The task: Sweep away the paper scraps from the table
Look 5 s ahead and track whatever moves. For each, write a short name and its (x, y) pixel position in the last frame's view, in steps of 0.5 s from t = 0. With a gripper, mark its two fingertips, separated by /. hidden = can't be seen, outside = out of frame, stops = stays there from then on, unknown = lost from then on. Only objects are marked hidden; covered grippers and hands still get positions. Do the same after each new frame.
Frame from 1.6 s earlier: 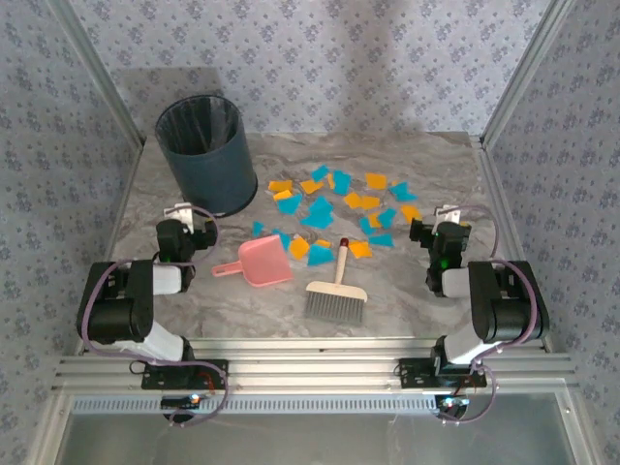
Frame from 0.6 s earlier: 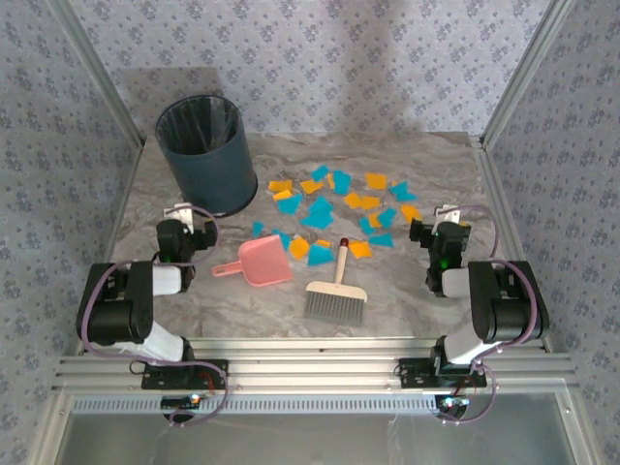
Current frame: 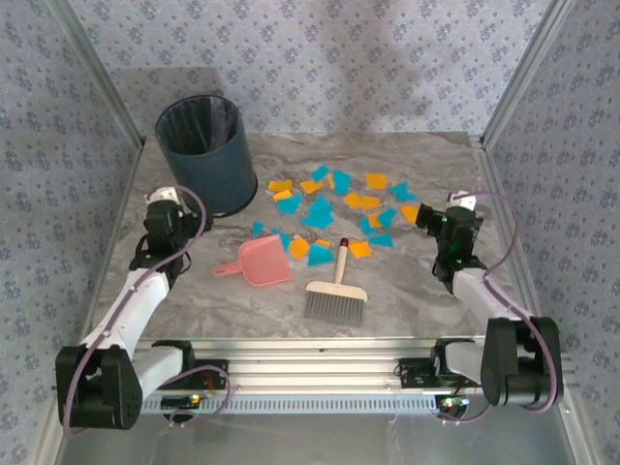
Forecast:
wooden hand brush: (336, 294) (336, 294) (336, 294) (336, 294) (336, 294) (336, 293) (329, 291) (331, 290) (337, 284) (341, 281) (341, 281)
robot's left gripper: (165, 217)/(200, 207) (237, 242)/(271, 244) (299, 253)/(322, 260) (329, 259)/(345, 265) (330, 270)/(344, 276) (332, 275)/(343, 280) (335, 278)/(341, 281) (340, 267)/(345, 271) (351, 260)/(355, 265) (352, 257)/(356, 261) (355, 258)/(359, 262)
robot's right gripper: (429, 206)/(464, 215) (402, 231)/(435, 239) (392, 238)/(424, 244) (395, 240)/(428, 247) (396, 242)/(429, 249) (396, 244)/(429, 251) (396, 244)/(430, 251) (395, 242)/(423, 253) (385, 238)/(399, 244) (373, 242)/(384, 247) (365, 241)/(376, 245)

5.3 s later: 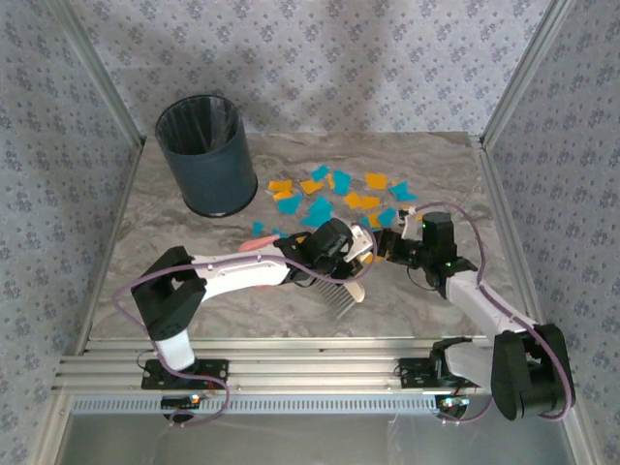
wooden hand brush: (342, 282) (346, 278) (350, 274) (355, 269) (365, 264) (375, 259) (376, 259) stops
robot's left gripper: (355, 260)/(359, 265) (358, 257)/(362, 262) (356, 256)/(361, 262) (342, 249)/(352, 262) (270, 225)/(285, 237) (235, 244)/(249, 261) (224, 252)/(237, 269) (223, 257)/(235, 274) (221, 264)/(232, 279) (223, 273)/(228, 281) (227, 276)/(230, 282)
robot's right gripper: (363, 240)/(373, 243) (357, 239)/(366, 243) (356, 238)/(360, 240) (372, 230)/(377, 232) (389, 226)/(394, 229) (395, 226)/(400, 229) (397, 228)/(402, 231) (398, 227)/(403, 230) stops

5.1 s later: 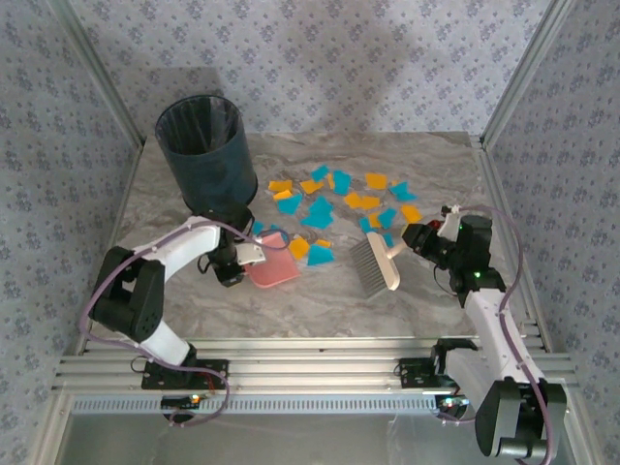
wooden hand brush: (380, 262) (382, 263) (387, 267) (389, 271) stops
pink dustpan: (267, 262) (302, 253) (319, 262) (321, 267) (321, 267) (321, 266) (321, 265) (321, 265) (320, 267) (328, 269) (332, 269)
robot's left gripper: (229, 275)/(232, 281) (261, 263)/(263, 270) (280, 268)/(281, 274) (282, 266)/(285, 279) (282, 263)/(288, 279) (286, 265)/(291, 280) (288, 270)/(292, 284) (289, 276)/(290, 278) (284, 272)/(285, 277) (296, 275)/(297, 280) (299, 270)/(302, 285)
robot's right gripper: (403, 229)/(408, 232) (405, 230)/(410, 233) (411, 235)/(416, 238) (412, 238)/(417, 241) (413, 238)/(419, 241) (414, 238)/(419, 241) (414, 238)/(420, 241) (415, 238)/(420, 241) (415, 237)/(420, 240) (417, 238)/(422, 241) (418, 241)/(423, 244)

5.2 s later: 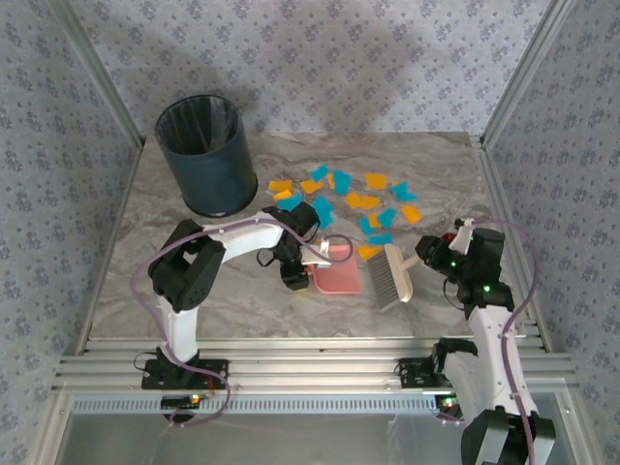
wooden hand brush: (394, 273) (394, 273) (394, 273) (394, 273) (392, 264) (394, 255) (400, 252) (407, 248) (412, 243) (417, 239) (402, 238)
pink dustpan: (332, 268) (332, 267) (332, 266) (329, 268) (323, 262) (322, 259) (324, 262) (326, 265) (329, 263) (333, 259) (336, 257)
robot's left gripper: (299, 270)/(301, 286) (299, 269)/(301, 283) (299, 272)/(301, 278) (296, 274)/(298, 281) (285, 268)/(287, 275) (279, 267)/(281, 274) (279, 271)/(281, 278) (290, 265)/(291, 273) (294, 262)/(296, 269) (297, 259)/(299, 266) (300, 257)/(302, 264)
robot's right gripper: (418, 241)/(423, 245) (418, 241)/(424, 245) (418, 241)/(424, 245) (418, 241)/(424, 245) (418, 235)/(423, 239) (416, 211)/(421, 214) (417, 207)/(422, 211) (428, 219)/(434, 222) (430, 210)/(438, 212) (417, 207)/(426, 208) (396, 208)/(404, 207)

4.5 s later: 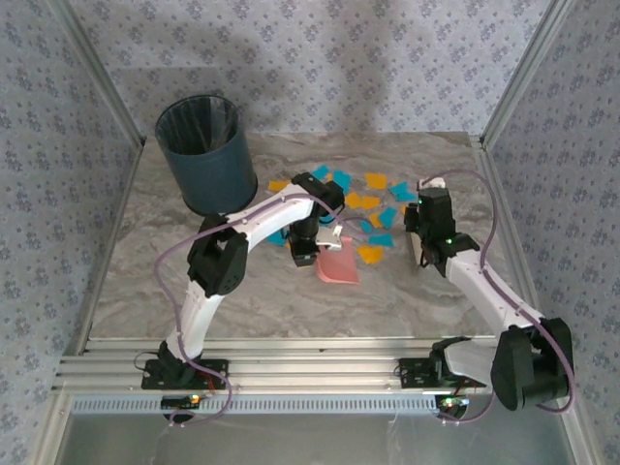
wooden hand brush: (418, 238) (400, 238) (384, 249) (386, 253) (397, 252) (391, 252) (377, 250) (368, 252) (374, 250) (367, 248) (350, 246)
pink dustpan: (333, 259) (336, 257) (336, 257) (336, 257) (335, 258) (335, 258) (335, 258) (335, 259) (328, 259) (315, 254) (302, 247)
orange paper scrap: (370, 254) (370, 254) (367, 264) (368, 269) (372, 269) (371, 268) (363, 266) (353, 267) (346, 267) (337, 261) (326, 253)
orange paper scrap: (366, 252) (366, 252) (360, 255) (355, 256) (350, 257) (349, 257) (347, 256) (341, 258) (334, 258) (322, 252) (309, 244)
blue paper scrap: (382, 240) (377, 239) (362, 241) (356, 244) (356, 248) (356, 249) (353, 248) (348, 251) (342, 251) (331, 244) (318, 236)
blue paper scrap: (366, 226) (366, 226) (366, 226) (366, 226) (366, 226) (366, 226) hidden hidden (356, 240) stops
robot's left gripper: (298, 258)/(300, 265) (300, 257)/(302, 264) (300, 258)/(302, 265) (299, 259)/(301, 266) (298, 261)/(300, 267) (298, 261)/(300, 267) (298, 261)/(300, 267) (298, 263)/(300, 269) (293, 265)/(295, 272) (280, 260)/(283, 266) (259, 255)/(263, 261)
robot's right gripper: (416, 207)/(425, 207) (394, 208)/(402, 207) (379, 218)/(387, 217) (386, 216)/(394, 215) (401, 218)/(409, 218) (395, 224)/(403, 224) (375, 221)/(383, 221) (371, 223)/(379, 223) (382, 221)/(390, 222) (394, 220)/(401, 222) (363, 214)/(369, 216)

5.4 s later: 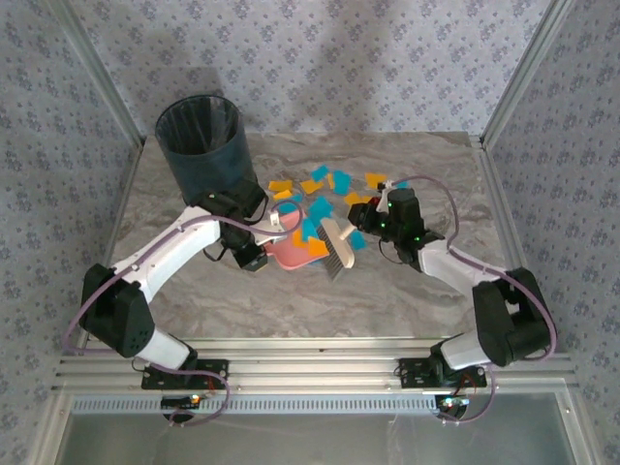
wooden hand brush: (338, 244) (361, 245) (376, 244) (389, 234) (382, 231) (372, 231) (351, 239) (343, 243) (339, 242) (331, 248) (346, 237)
pink dustpan: (292, 242) (296, 245) (299, 256) (302, 263) (304, 269) (309, 265) stops
orange paper scrap: (318, 247) (321, 252) (322, 265) (324, 272) (330, 280) (335, 274) (338, 273) (335, 274) stops
orange paper scrap: (299, 238) (303, 243) (305, 255) (307, 262) (309, 270) (314, 266) (315, 270) (314, 274) stops
blue paper scrap: (309, 230) (312, 234) (314, 248) (317, 255) (321, 264) (325, 263) (321, 263) (316, 265) (314, 266) (310, 269) (309, 270)
blue paper scrap: (356, 240) hidden (356, 240) (356, 240) (356, 240) (356, 240) (342, 249) (331, 252) (328, 253) hidden (335, 252)
large blue paper scrap: (325, 254) (338, 251) (338, 251) (338, 251) (338, 251) (338, 251) (333, 254) (326, 257) (322, 258) (317, 264) (317, 264)
small orange paper scrap: hidden hidden (345, 242) (345, 242) (345, 242) (345, 242) (340, 244) hidden hidden hidden (323, 251)
robot's left gripper: (256, 258)/(260, 264) (258, 259)/(261, 266) (262, 268)/(265, 275) (263, 273)/(266, 280) (264, 279)/(267, 285) (270, 275)/(273, 281) (273, 274)/(276, 280) stops
robot's right gripper: (350, 210)/(356, 212) (376, 211)/(383, 214) (389, 211)/(396, 213) (392, 201)/(400, 201) (377, 201)/(385, 200) (362, 204)/(370, 201) (344, 211)/(351, 209) (338, 214)/(346, 212) (340, 210)/(347, 208) (332, 218)/(340, 216) (348, 208)/(356, 207)

